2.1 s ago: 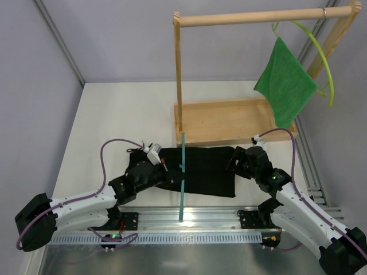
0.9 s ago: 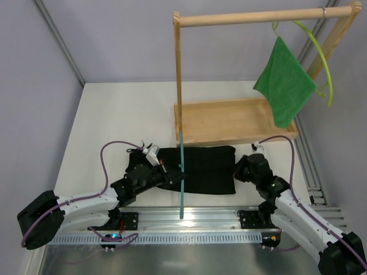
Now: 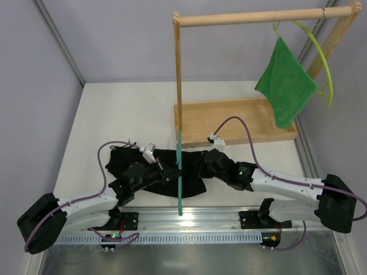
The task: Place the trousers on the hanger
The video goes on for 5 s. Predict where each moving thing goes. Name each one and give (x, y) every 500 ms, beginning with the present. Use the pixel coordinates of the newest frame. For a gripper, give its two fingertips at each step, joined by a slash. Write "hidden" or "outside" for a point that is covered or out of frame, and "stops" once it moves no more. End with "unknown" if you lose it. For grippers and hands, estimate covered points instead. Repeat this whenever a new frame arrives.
black trousers: (160, 171) (171, 171) (168, 172) (164, 174) (160, 173) (154, 173) (152, 173) stops
teal hanger: (179, 172) (175, 172) (171, 174) (168, 175) (166, 175) (164, 175) stops
robot's left gripper: (183, 171)/(183, 171) (176, 172)/(176, 172) (164, 175)/(164, 174) (170, 176)/(170, 175) (169, 175)/(169, 175) (166, 174)/(167, 174) (164, 173)/(165, 173) stops
robot's right gripper: (194, 168)/(194, 168) (217, 173)/(217, 173) (209, 176)/(209, 176) (194, 164)/(194, 164) (183, 165)/(183, 165) (166, 172)/(167, 172) (163, 169)/(168, 170) (158, 165)/(163, 166) (194, 159)/(196, 159) (181, 183)/(183, 183) (172, 183)/(174, 183)

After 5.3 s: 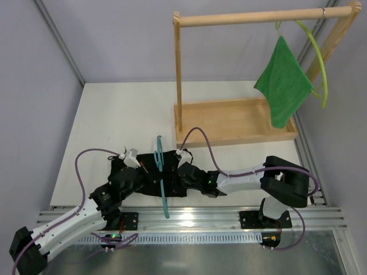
robot's left gripper: (164, 174)/(164, 173) (163, 174)/(163, 174) (163, 173)/(163, 173) (165, 173)/(165, 173) (166, 172)/(166, 171) (164, 171)/(164, 171) (166, 172)/(167, 172) (167, 172)/(167, 171) (167, 172)/(167, 172) (155, 169)/(163, 167) (149, 176)/(160, 174)
robot's right gripper: (165, 186)/(167, 186) (164, 186)/(167, 186) (189, 164)/(199, 165) (177, 161)/(183, 162) (162, 162)/(168, 163) (160, 161)/(168, 162) (167, 162)/(176, 161) (159, 165)/(169, 163) (163, 156)/(164, 156) (167, 157)/(167, 157) (168, 156)/(168, 156)

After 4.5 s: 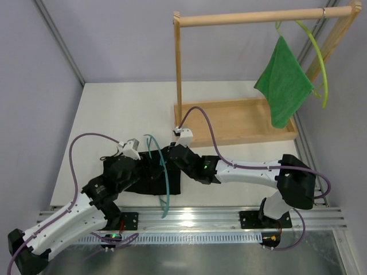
black trousers: (143, 172) (143, 172) (143, 172) (144, 172) (146, 173) (148, 172) (151, 171) (153, 169) (158, 170) (161, 171) (167, 173)
teal hanger: (162, 174) (163, 174) (164, 174) (168, 172) (179, 170) (185, 169) (188, 170) (190, 170) (195, 171) (198, 174) (202, 174)
robot's left gripper: (155, 169)/(163, 167) (149, 176)/(160, 174) (149, 174)/(161, 172) (161, 173)/(161, 173) (158, 177)/(158, 177) (165, 173)/(165, 173) (163, 169)/(163, 169) (152, 164)/(152, 164) (144, 173)/(144, 173) (139, 173)/(139, 173) (137, 158)/(149, 155)
robot's right gripper: (167, 157)/(167, 157) (168, 156)/(168, 156) (169, 157)/(169, 157) (173, 156)/(173, 156) (191, 154)/(191, 154) (204, 159)/(204, 159) (207, 162)/(207, 162) (204, 162)/(204, 162) (216, 164)/(216, 164) stops

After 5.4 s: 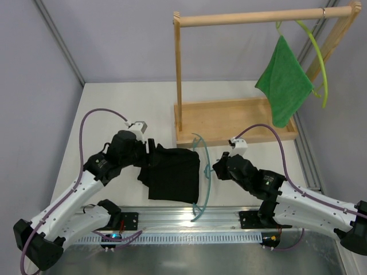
teal hanger: (204, 175) (204, 175) (205, 174) (206, 174) (208, 174) (210, 174) (211, 174) (208, 174) (208, 175) (213, 176) (213, 177)
robot's left gripper: (148, 157)/(161, 158) (150, 158)/(160, 162) (155, 163)/(164, 168) (153, 154)/(153, 154) (149, 141)/(152, 142) (147, 168)/(157, 167) (152, 179)/(161, 177) (160, 179)/(161, 179) stops
robot's right gripper: (214, 166)/(214, 166) (213, 166)/(213, 166) (214, 165)/(214, 165) (215, 165)/(215, 165) (217, 166)/(217, 166) (220, 168)/(222, 168) (221, 172)/(230, 172) (199, 162)/(208, 160) (206, 156)/(215, 154) (172, 153)/(180, 148) (153, 165)/(157, 158)

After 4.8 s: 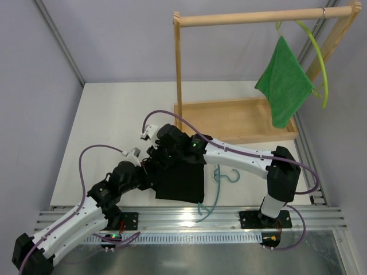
teal hanger: (213, 176) (212, 177) (211, 177) (211, 177) (210, 178) (209, 180) (207, 181) (208, 182) (209, 182) (206, 182) (202, 182)
robot's left gripper: (161, 178)/(161, 178) (161, 178)/(161, 178) (160, 177)/(160, 177) (158, 179)/(158, 179) (157, 181)/(157, 181) (155, 182)/(156, 182) (151, 184)/(153, 183) (148, 178)/(160, 172) (163, 169)/(163, 168) (157, 166)/(158, 166) (159, 165)/(159, 165)
robot's right gripper: (156, 163)/(160, 157) (154, 169)/(157, 162) (162, 149)/(162, 149) (166, 142)/(168, 141) (163, 145)/(167, 141) (155, 157)/(157, 156) (163, 143)/(166, 141) (192, 158)/(204, 157) (209, 180)/(217, 182) (216, 183)/(222, 185) (211, 178)/(216, 179)

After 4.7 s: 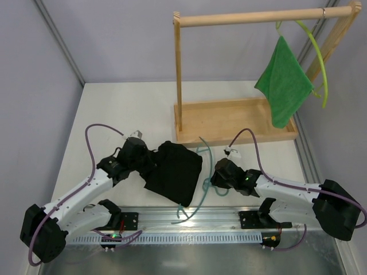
black trousers: (172, 173) (172, 170) (173, 171) (172, 171) (170, 169) (167, 167) (164, 166) stops
teal hanger: (202, 182) (201, 182) (202, 182) (202, 182) (202, 179) (201, 177) (201, 175) (201, 175) (202, 171) (202, 166) (202, 163)
robot's left gripper: (159, 165)/(159, 164) (161, 160)/(161, 160) (161, 161)/(161, 161) (161, 161)/(162, 161) (161, 160)/(162, 160) (152, 160)/(153, 160) (142, 159)/(143, 158) (141, 165)/(141, 165) (144, 164)/(144, 164) (144, 164)/(145, 164) (140, 163)/(140, 162)
robot's right gripper: (212, 180)/(217, 181) (211, 172)/(217, 173) (208, 174)/(215, 177) (204, 190)/(211, 193) (202, 193)/(202, 193) (212, 190)/(212, 190) (210, 184)/(210, 184) (210, 182)/(210, 182) (211, 178)/(211, 178) (210, 172)/(210, 172) (211, 170)/(211, 170)

